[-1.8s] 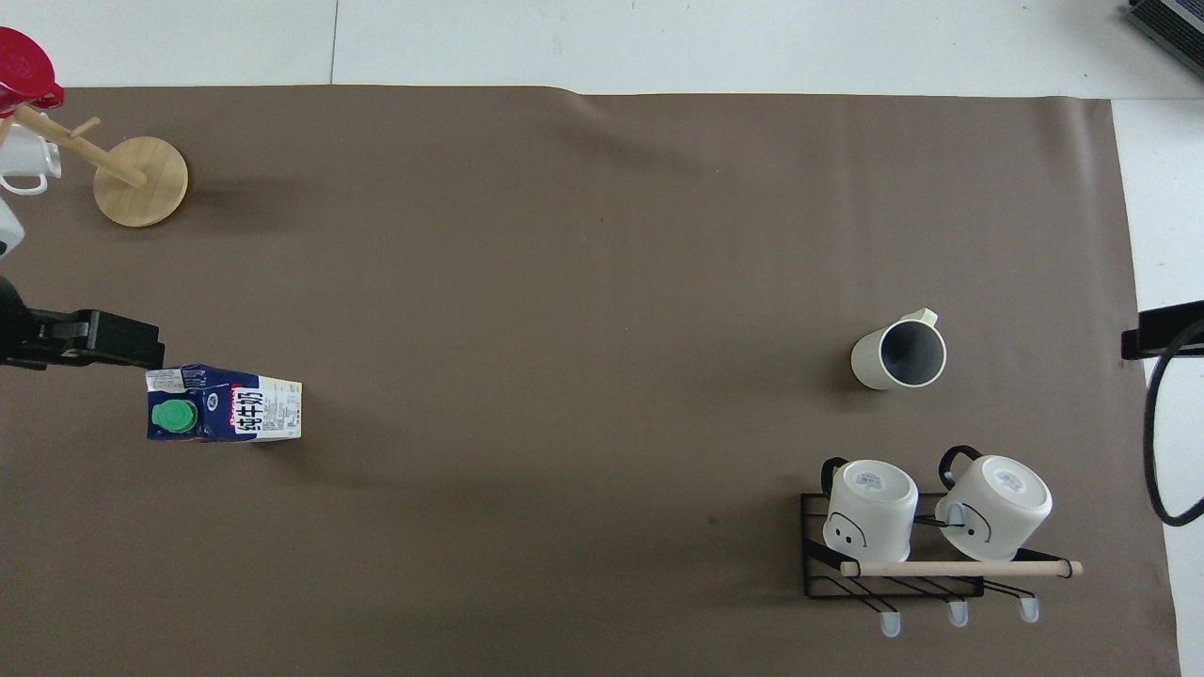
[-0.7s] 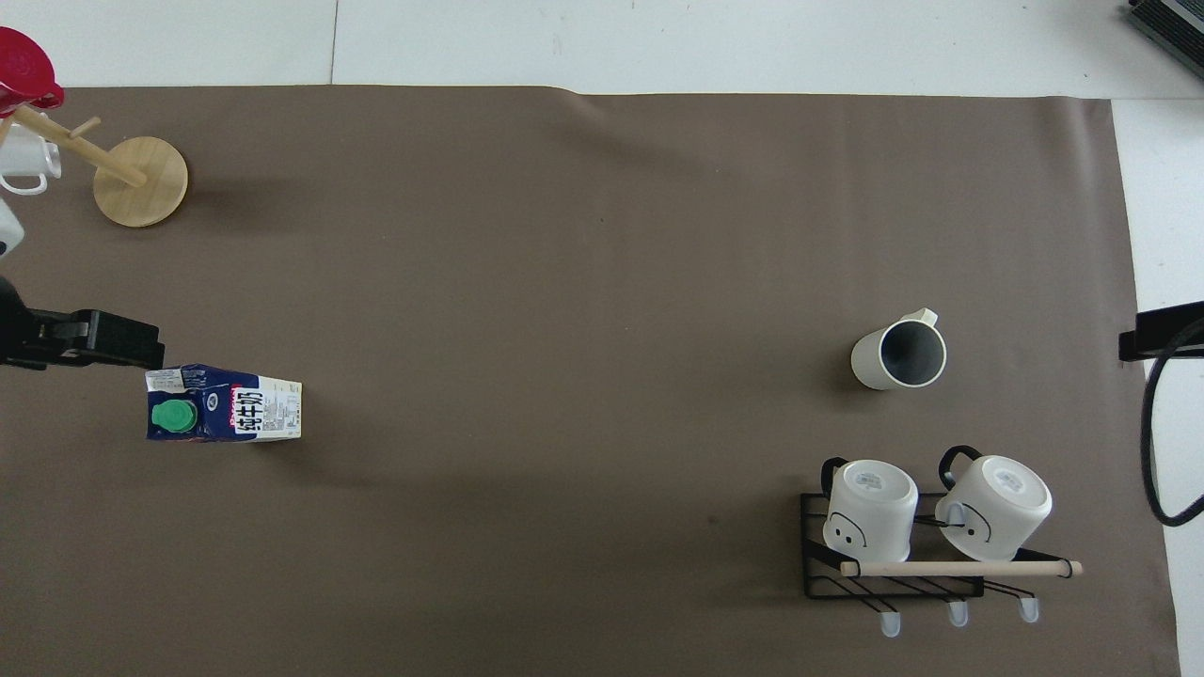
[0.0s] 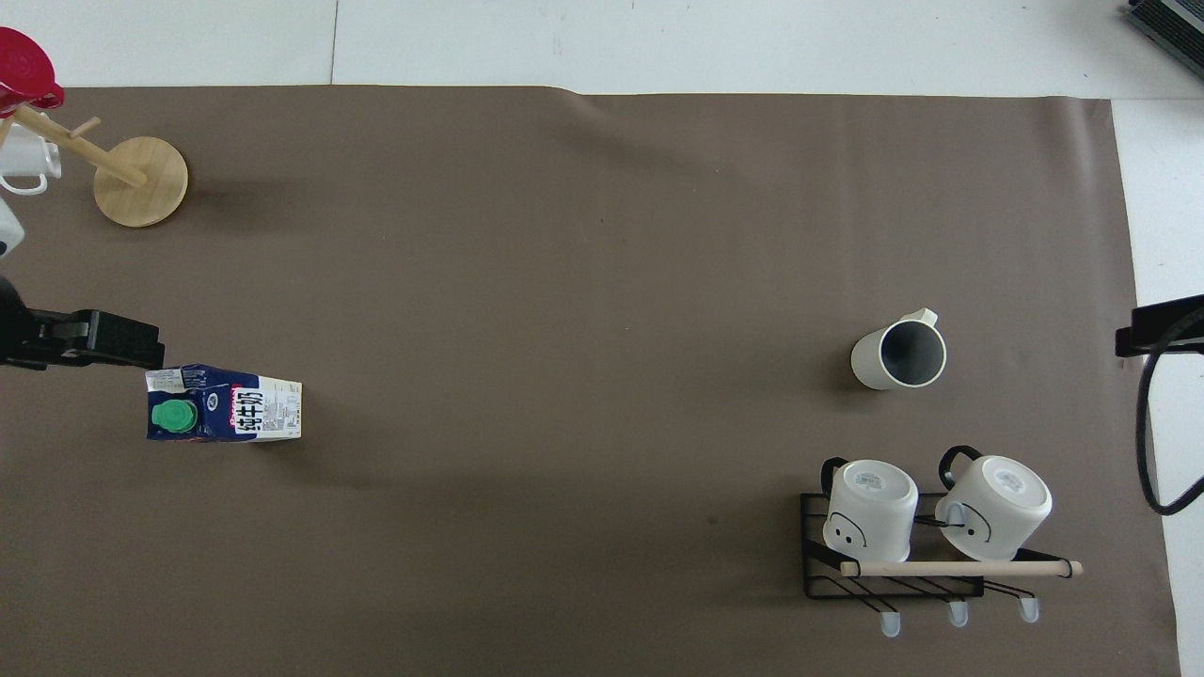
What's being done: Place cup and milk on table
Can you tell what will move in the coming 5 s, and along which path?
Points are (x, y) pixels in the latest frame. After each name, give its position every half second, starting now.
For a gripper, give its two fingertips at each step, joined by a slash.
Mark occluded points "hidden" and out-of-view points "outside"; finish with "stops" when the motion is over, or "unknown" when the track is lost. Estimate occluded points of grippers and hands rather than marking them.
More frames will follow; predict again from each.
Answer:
white cup with dark interior: (899, 352) (899, 352) (899, 352) (899, 352) (899, 352) (899, 352) (899, 352) (899, 348) (895, 338) (886, 327) (845, 313)
robot's right gripper: outside/(1127, 342) outside/(1117, 346) (1091, 306)/(990, 305) (994, 300)/(909, 296) (934, 323)/(859, 317) (915, 338)/(845, 332) (904, 342)/(841, 335) (880, 340)/(857, 338) (870, 339)/(867, 339) (867, 314)/(864, 313) (821, 298)/(818, 297)

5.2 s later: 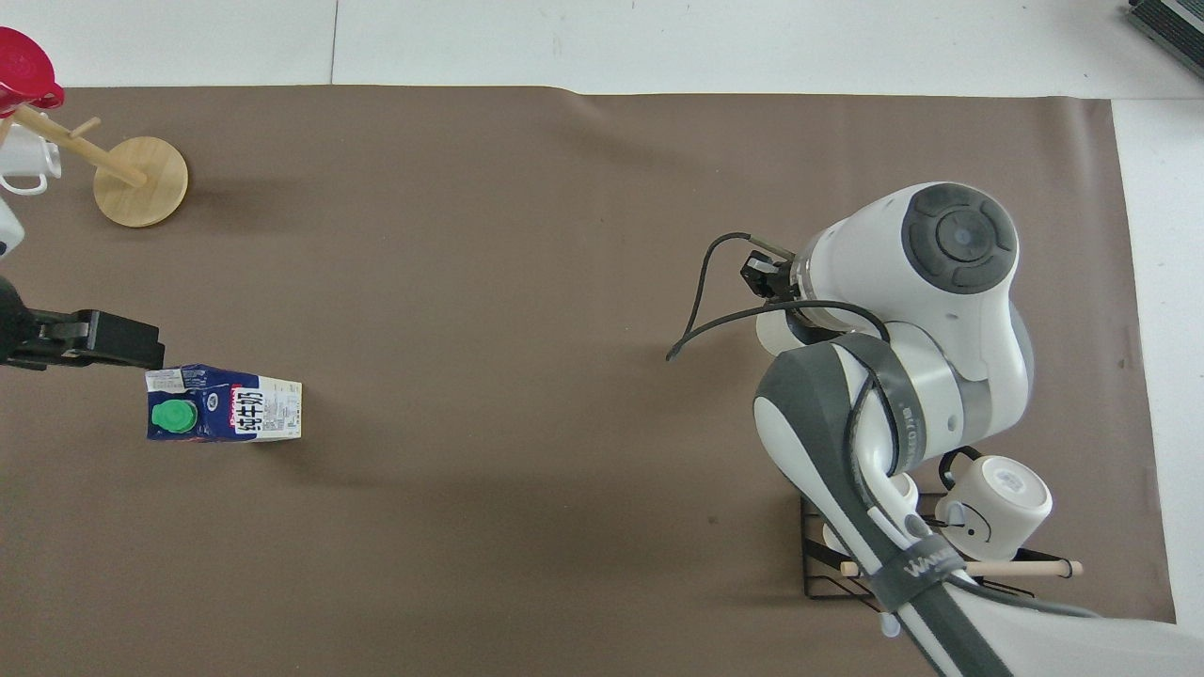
white cup with dark interior: (796, 318) (709, 338) hidden hidden hidden hidden hidden hidden hidden (615, 363) (615, 363)
robot's left gripper: (151, 355)/(42, 357) (151, 355)/(42, 357) (151, 355)/(42, 357) (151, 355)/(42, 357) (151, 355)/(42, 357) (148, 355)/(39, 357) (150, 359)/(43, 361) (161, 385)/(57, 384) (182, 385)/(85, 381) (190, 383)/(99, 380) (207, 393)/(120, 389)
robot's right gripper: (777, 303)/(774, 301) (689, 320)/(686, 318) (617, 344)/(614, 342) (600, 351)/(597, 349) (596, 344)/(594, 342) (599, 348)/(597, 345) (600, 349)/(598, 347) (608, 357)/(586, 337) (625, 361)/(571, 318) (733, 319)/(662, 280) (894, 293)/(808, 268)

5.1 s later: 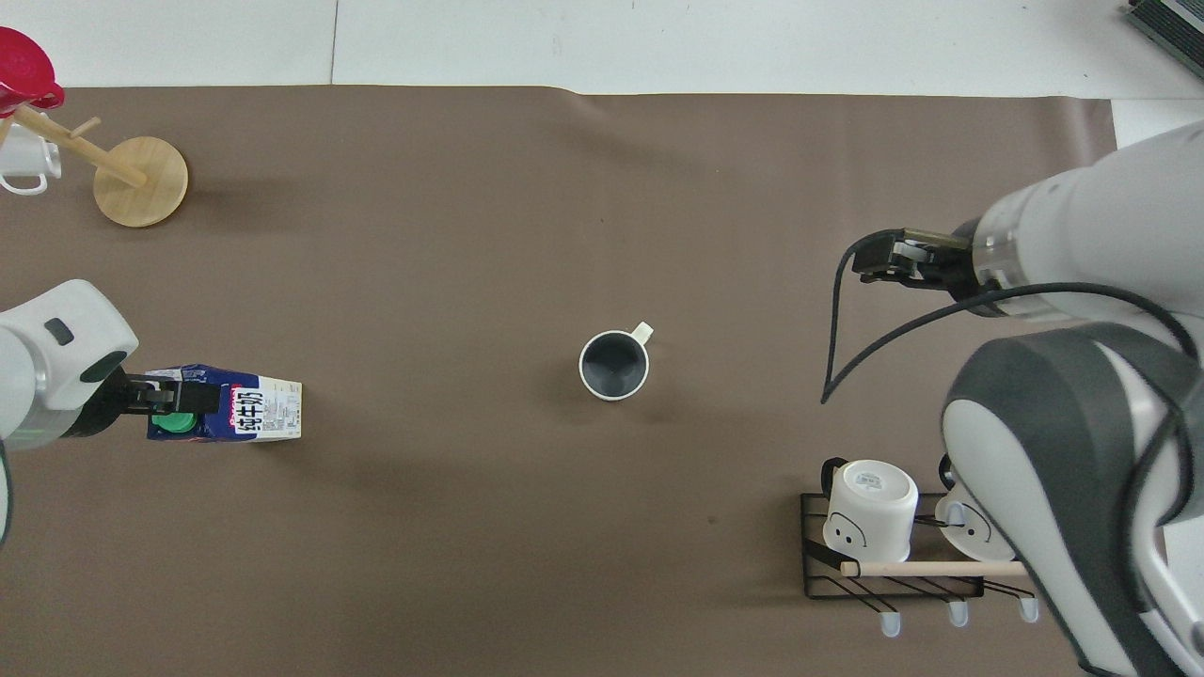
blue milk carton with green cap: (224, 404) (224, 404) (224, 404) (224, 404) (224, 404) (225, 403) (245, 379) (326, 373) (414, 361) (475, 357) (496, 352)
robot's left gripper: (209, 394)/(123, 391) (219, 403)/(135, 399) (225, 403)/(141, 399) (225, 408)/(153, 405) (216, 408)/(168, 406) (209, 400)/(164, 398) (237, 383)/(189, 385) (322, 375)/(274, 378) (419, 358)/(376, 364) (491, 346)/(450, 350) (506, 345)/(461, 350)
robot's right gripper: (958, 295)/(867, 272) (1120, 329)/(1020, 309) outside/(1114, 336) outside/(1126, 343) outside/(1120, 339) outside/(1118, 334) outside/(1126, 333) stops

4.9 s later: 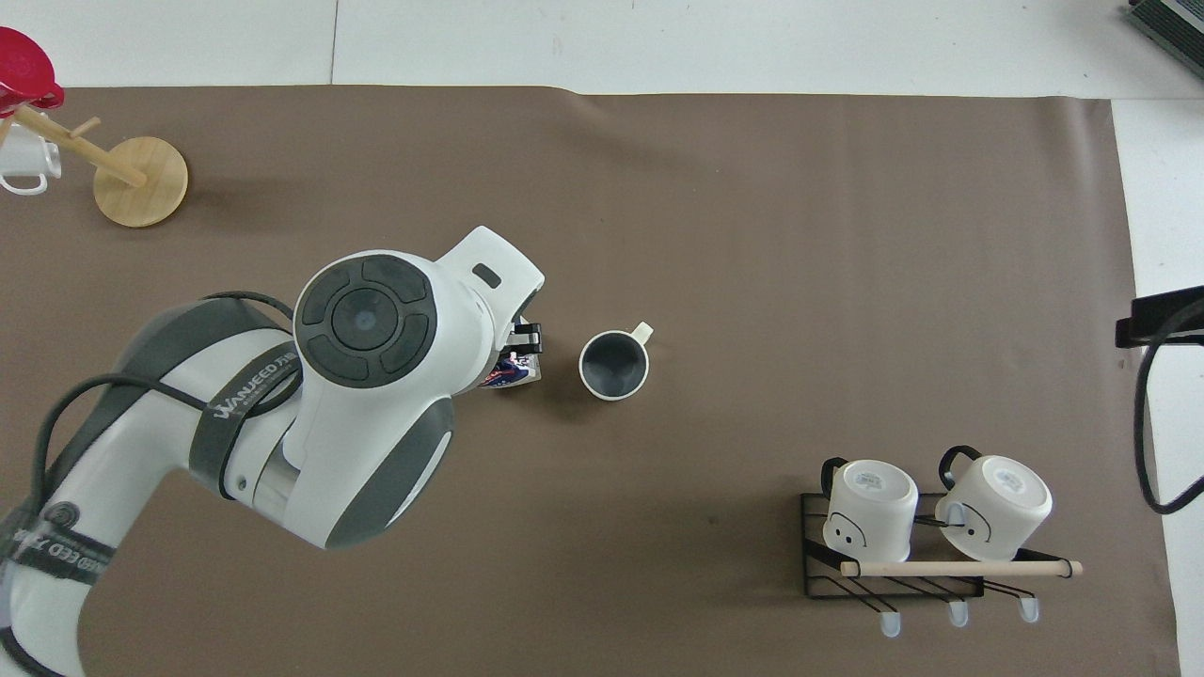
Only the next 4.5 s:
robot's left gripper: (503, 345)/(461, 349) (513, 352)/(469, 357) (521, 354)/(462, 360) (529, 349)/(449, 357) (503, 322)/(415, 336) (397, 327)/(299, 341) (227, 319)/(119, 327) (159, 330)/(48, 334) (135, 333)/(22, 338) (164, 340)/(58, 343)

